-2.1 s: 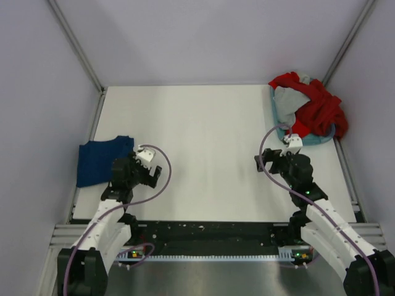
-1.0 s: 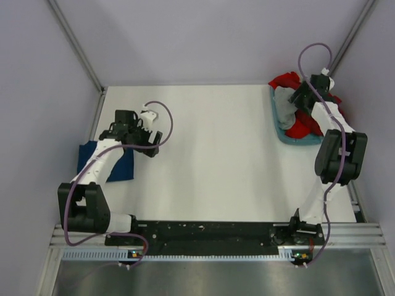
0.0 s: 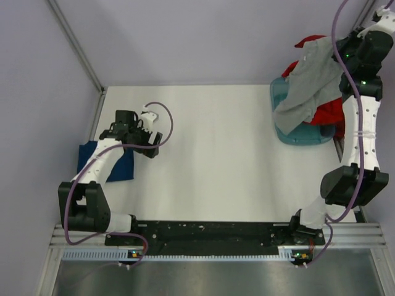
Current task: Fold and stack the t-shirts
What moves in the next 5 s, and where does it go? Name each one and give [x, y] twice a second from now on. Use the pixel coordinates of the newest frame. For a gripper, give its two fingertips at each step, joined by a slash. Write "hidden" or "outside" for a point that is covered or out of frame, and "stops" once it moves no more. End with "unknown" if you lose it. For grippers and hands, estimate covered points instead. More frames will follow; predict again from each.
grey t-shirt: [310, 83] [301, 100] [294, 113] [293, 112] [299, 100] [324, 59] [290, 101] [209, 156] [198, 156] [198, 154] [199, 153]
bright red t-shirt: [315, 88] [307, 104] [301, 116] [299, 115] [298, 115] [293, 116] [285, 114] stops
dark red t-shirt: [331, 106] [325, 113] [321, 117] [324, 112] [325, 112] [324, 112] hidden [324, 116] stops
robot's left gripper: [141, 144]/[158, 153] [141, 143]/[157, 152] [141, 143]/[157, 152] [140, 143]/[157, 152] [140, 143]/[157, 152] [136, 140]/[154, 149] [126, 134]/[146, 143] [115, 122]/[137, 129] [122, 127]/[142, 136] [122, 137]/[142, 146] [143, 150]/[158, 163]
robot's right gripper: [338, 42]/[339, 43] [317, 77]/[323, 80] [291, 110]/[303, 113] [280, 122]/[290, 126] [288, 124]/[288, 124] outside outside [218, 40]/[218, 40] [219, 111]/[231, 110] [208, 159]/[220, 158] [212, 154]/[212, 154]

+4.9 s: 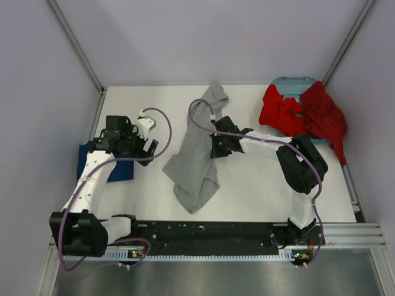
grey t-shirt: [198, 154] [204, 145] [215, 137] [224, 136] [223, 139] [206, 146] [204, 81] [204, 123] [203, 134] stops
robot's left gripper: [137, 147]/[153, 158] [192, 182]/[191, 204] [196, 197]/[193, 214] [161, 156]/[161, 156] [110, 120]/[110, 120] [121, 96]/[121, 96] [111, 62]/[111, 62] [141, 149]/[145, 158] [136, 165]/[141, 176] [132, 169]/[137, 180] [121, 171]/[127, 181]
robot's right gripper: [212, 157]/[212, 157] [229, 125]/[229, 125] [252, 117]/[253, 117] [269, 114]/[269, 114] [307, 111]/[307, 111] [271, 81]/[272, 81] [282, 37]/[283, 37] [255, 145]/[255, 146] [259, 146]/[264, 148] [251, 172]/[266, 172] [260, 186]/[261, 186]

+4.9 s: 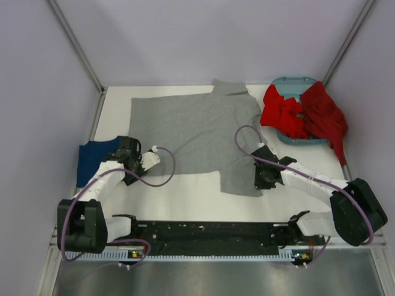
grey t-shirt: [203, 134] [203, 134] [203, 134] [203, 134] [204, 134] [204, 135] [204, 136] [205, 136] [206, 136] [207, 136] [210, 143]
folded blue t-shirt: [105, 161] [102, 160] [96, 161] [96, 161] [96, 161] [96, 161] [96, 161] [98, 164] stops
robot's left gripper: [125, 171]/[131, 181] [103, 173]/[110, 180] [99, 172]/[108, 181] [127, 175]/[132, 186] [131, 177]/[133, 181] [112, 169]/[121, 176] [115, 184]/[115, 184] [120, 184]/[125, 187] [140, 173]/[144, 181] [138, 186]/[138, 188] [129, 184]/[129, 184]
robot's right gripper: [258, 187]/[259, 187] [265, 178]/[266, 178] [264, 178]/[265, 178] [264, 179]/[264, 179] [265, 176]/[266, 176] [268, 178]/[268, 178] [269, 178]/[270, 178] [269, 179]/[270, 179] [270, 176]/[271, 176] [272, 177]/[273, 177] [275, 181]/[275, 182]

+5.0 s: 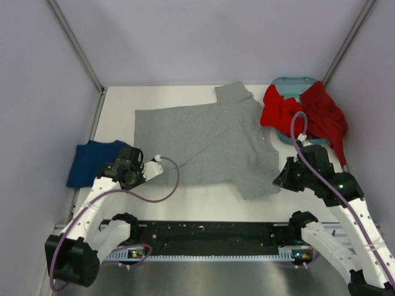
robot's left gripper: [130, 184]/[130, 184] [132, 166]/[132, 166] [132, 156]/[132, 156] [132, 155]/[132, 155] [132, 156]/[132, 156] [125, 135]/[132, 141] [131, 161]/[135, 164] [132, 165]/[135, 168] stops
robot's right gripper: [275, 181]/[275, 181] [266, 157]/[266, 157] [263, 129]/[263, 129] [263, 127]/[263, 127] [260, 122]/[260, 122] [248, 116]/[259, 115] [236, 145]/[245, 145] [238, 154]/[245, 154] [244, 150]/[245, 150] [238, 132]/[238, 132] [230, 133]/[230, 132]

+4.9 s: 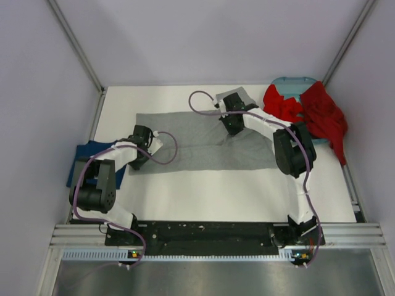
grey t-shirt: [210, 138] [209, 137] [209, 137] [209, 137] [210, 145] [213, 164] [213, 175] stops
robot's left gripper: [130, 164]/[134, 167] [130, 164]/[133, 167] [129, 161]/[135, 167] [137, 167]/[141, 177] [139, 170]/[139, 170] [137, 185]/[137, 185] [132, 197]/[134, 209] [137, 131]/[143, 143] [137, 140]/[142, 149] [139, 140]/[144, 149] [141, 147]/[141, 147]
robot's right gripper: [231, 134]/[232, 134] [222, 129]/[222, 129] [218, 133]/[228, 127] [265, 159]/[281, 165] [270, 163]/[272, 165] [280, 190]/[281, 191] [282, 184]/[295, 204] [251, 112]/[268, 116] [239, 118]/[253, 118] [242, 121]/[250, 121] [245, 123]/[245, 123]

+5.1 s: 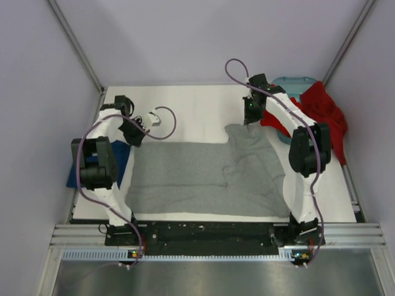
grey t-shirt: [213, 176] [208, 185] [206, 189] [206, 190] [206, 190] [206, 190] [206, 190] [206, 190] [206, 190] [202, 186] [190, 170]
robot's left gripper: [139, 146]/[139, 146] [133, 157]/[133, 157] [133, 172]/[133, 172] [130, 174]/[132, 187] [211, 163]/[209, 178] [244, 193]/[240, 207] [242, 194]/[242, 194] [234, 202]/[234, 202] [229, 190]/[226, 198] [160, 170]/[161, 173] [140, 181]/[141, 184]
robot's right gripper: [245, 124]/[245, 124] [261, 161]/[262, 161] [264, 181]/[264, 181] [264, 189]/[264, 190] [263, 192]/[264, 192] [263, 193]/[264, 193] [262, 194]/[263, 194] [259, 190]/[269, 197] [272, 178]/[277, 181] [264, 166]/[265, 166] [235, 125]/[235, 125]

